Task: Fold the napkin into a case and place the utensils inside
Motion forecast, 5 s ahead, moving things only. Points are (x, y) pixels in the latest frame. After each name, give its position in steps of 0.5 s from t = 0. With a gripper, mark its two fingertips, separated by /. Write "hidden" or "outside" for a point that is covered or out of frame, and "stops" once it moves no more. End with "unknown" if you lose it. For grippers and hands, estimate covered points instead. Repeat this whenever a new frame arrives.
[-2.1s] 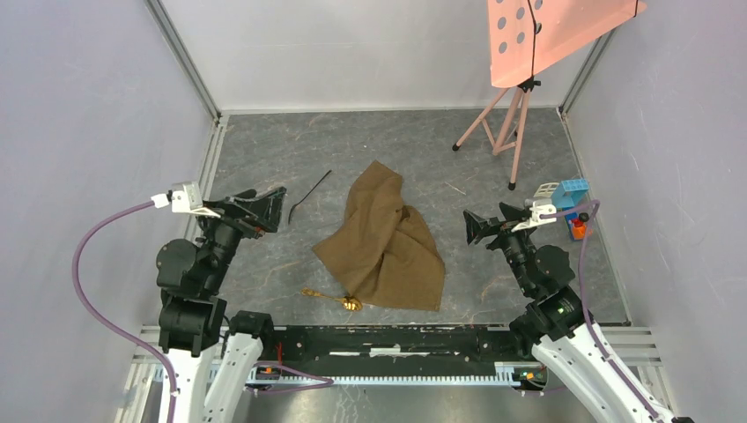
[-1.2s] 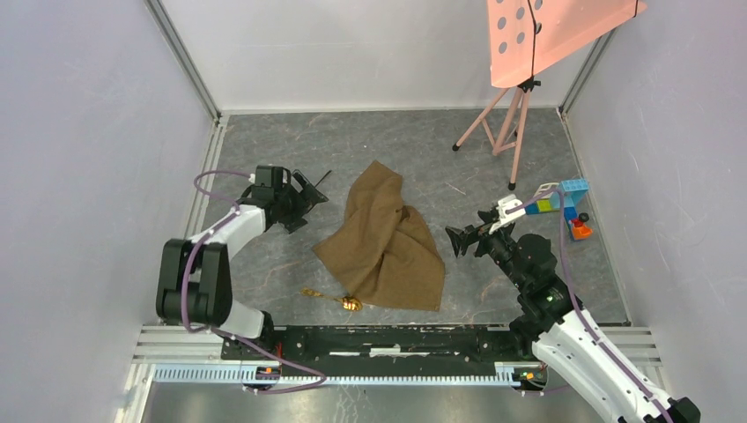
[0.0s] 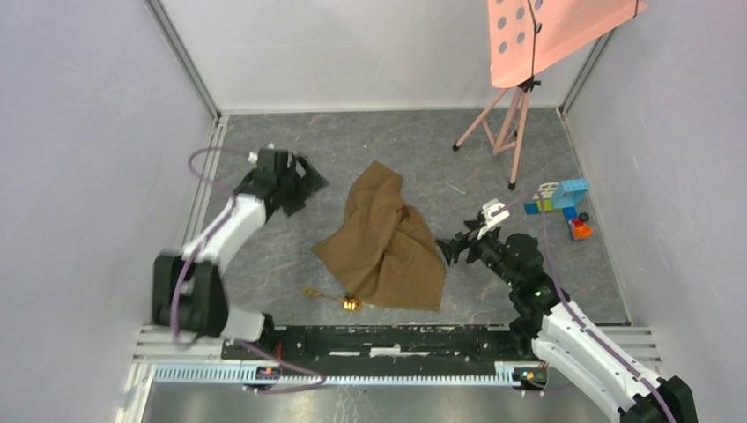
brown cloth napkin: (383, 247) (383, 247) (383, 247) (383, 247) (383, 247) (389, 244) (410, 234) (419, 229) stops
gold spoon: (334, 299) (334, 299) (334, 299) (334, 299) (334, 299) (334, 299) (334, 299) (330, 288) (319, 257) (302, 217) (310, 216)
robot's left gripper: (305, 203)/(326, 184) (326, 300)/(352, 282) (347, 311)/(371, 299) (340, 311)/(366, 300) (345, 293)/(375, 281) (342, 280)/(371, 269) (359, 305)/(386, 290) (343, 307)/(366, 287) (316, 260)/(327, 238) (284, 205)/(291, 185) (325, 232)/(343, 210)
robot's right gripper: (435, 239)/(461, 223) (412, 257)/(432, 239) (413, 253)/(433, 235) (415, 251)/(437, 233) (389, 269)/(405, 256) (391, 230)/(411, 231) (423, 219)/(446, 225) (423, 220)/(445, 225) (422, 222)/(444, 226) (414, 228)/(437, 229) (411, 229)/(434, 228)

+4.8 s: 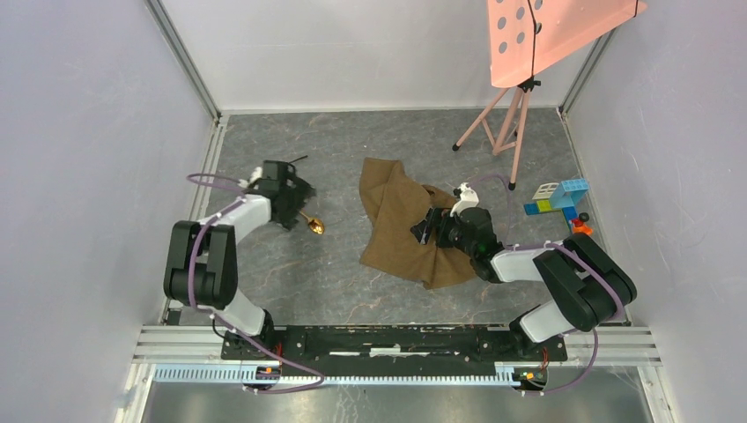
gold spoon: (302, 215) (327, 217) (325, 189) (324, 187) hidden hidden (289, 162) stops
robot's left gripper: (298, 219)/(313, 195) (336, 220)/(352, 198) (317, 185)/(324, 161) (321, 208)/(333, 184) (345, 188)/(355, 164) (320, 170)/(329, 147) (345, 211)/(368, 199) (344, 252)/(368, 249) (353, 253)/(378, 251) (350, 257)/(374, 254) (353, 270)/(376, 262)
robot's right gripper: (412, 229)/(435, 228) (411, 229)/(434, 228) (411, 229)/(434, 228) (411, 229)/(434, 228) (412, 230)/(435, 229) (408, 233)/(431, 230) (447, 228)/(477, 227) (501, 243)/(519, 249) (495, 260)/(510, 265) (494, 254)/(512, 258) (499, 253)/(499, 253)

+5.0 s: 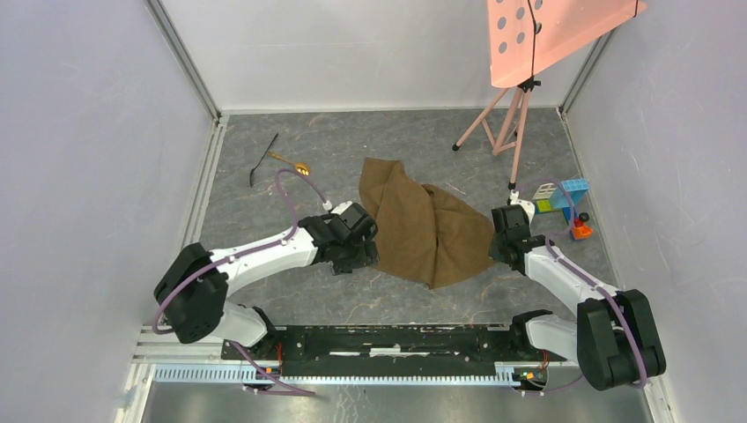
brown cloth napkin: (419, 229) (419, 229) (414, 228) (399, 207) (376, 217) (380, 238) (397, 232) (396, 223) (395, 215) (394, 215) (391, 228)
robot's left gripper: (353, 269)/(376, 262) (359, 267)/(376, 257) (361, 261)/(366, 258) (328, 200)/(328, 200) (234, 156)/(234, 156) (284, 113)/(284, 113) (336, 151)/(336, 151) (338, 137)/(338, 137) (337, 126)/(337, 126) (332, 134)/(332, 134) (318, 190)/(318, 190)
robot's right gripper: (499, 253)/(499, 253) (500, 255)/(500, 255) (495, 250)/(495, 250) (483, 205)/(483, 205) (525, 210)/(525, 210) (511, 151)/(511, 151) (482, 172)/(482, 172) (481, 163)/(481, 163) (478, 142)/(478, 142) (475, 150)/(475, 150) (467, 217)/(467, 217)

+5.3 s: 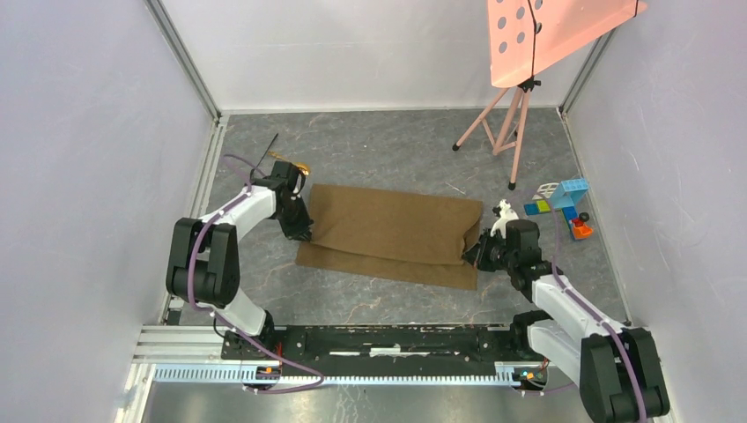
robot's left gripper: (312, 239)/(312, 239) (310, 250)/(310, 250) (308, 255)/(308, 255) (307, 257)/(307, 257) (307, 259)/(307, 259) (305, 263)/(305, 263) (299, 266)/(307, 263) (293, 229)/(319, 219) (293, 255)/(322, 245) stops
robot's right gripper: (462, 256)/(462, 256) (463, 262)/(463, 262) (462, 272)/(462, 272) (461, 276)/(461, 276) (463, 279)/(463, 279) (463, 281)/(463, 281) (460, 281)/(464, 282) (464, 242)/(485, 244) (450, 246)/(464, 245) stops

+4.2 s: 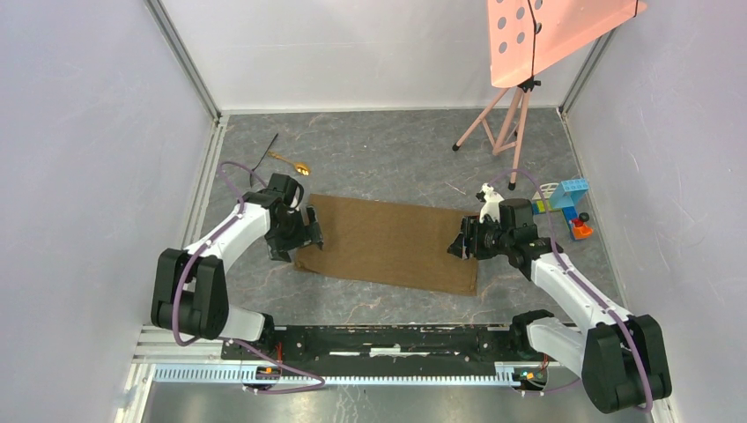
robot's left gripper: (292, 259)/(321, 248) (294, 259)/(322, 248) (297, 247)/(325, 236) (308, 232)/(333, 218) (322, 201)/(343, 185) (317, 198)/(338, 181) (313, 198)/(334, 181) (318, 217)/(341, 202) (301, 228)/(327, 215) (326, 214)/(356, 215) (320, 217)/(350, 220)
robot's right gripper: (448, 249)/(462, 248) (448, 249)/(462, 247) (448, 248)/(462, 246) (446, 248)/(460, 247) (453, 220)/(468, 220) (449, 212)/(466, 211) (453, 211)/(468, 211) (442, 246)/(460, 244) (465, 246)/(486, 245) (473, 240)/(485, 239) (464, 251)/(478, 249)

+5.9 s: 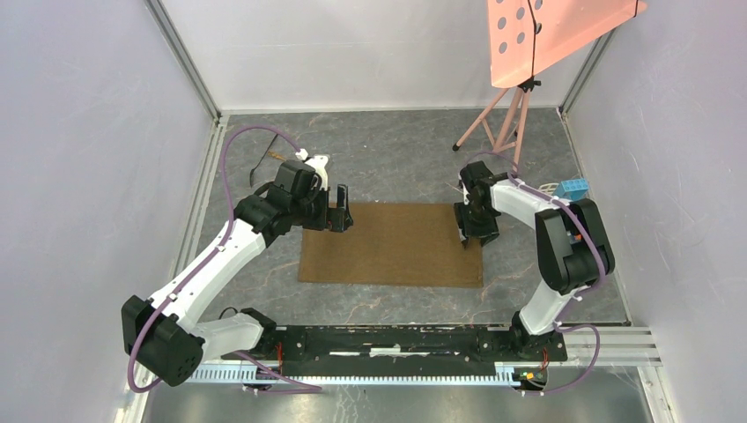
brown cloth napkin: (392, 244) (410, 243) (426, 243) (414, 244) (397, 245) (396, 245) (396, 245) (396, 245) (396, 245) (397, 240) (398, 235)
robot's left gripper: (322, 218)/(351, 222) (321, 219)/(351, 222) (320, 218)/(350, 221) (314, 215)/(345, 218) (312, 215)/(343, 218) (312, 215)/(343, 218) (312, 215)/(343, 218) (334, 224)/(359, 225) (344, 246)/(365, 241) (321, 234)/(346, 228) (345, 219)/(369, 211)
robot's right gripper: (465, 246)/(481, 244) (472, 242)/(472, 242) (515, 237)/(515, 237) (419, 239)/(419, 239) (377, 246)/(377, 246) (371, 247)/(375, 245) (380, 218)/(397, 215) (391, 249)/(405, 246) (393, 269)/(403, 266) (352, 272)/(363, 267) (418, 261)/(426, 259)

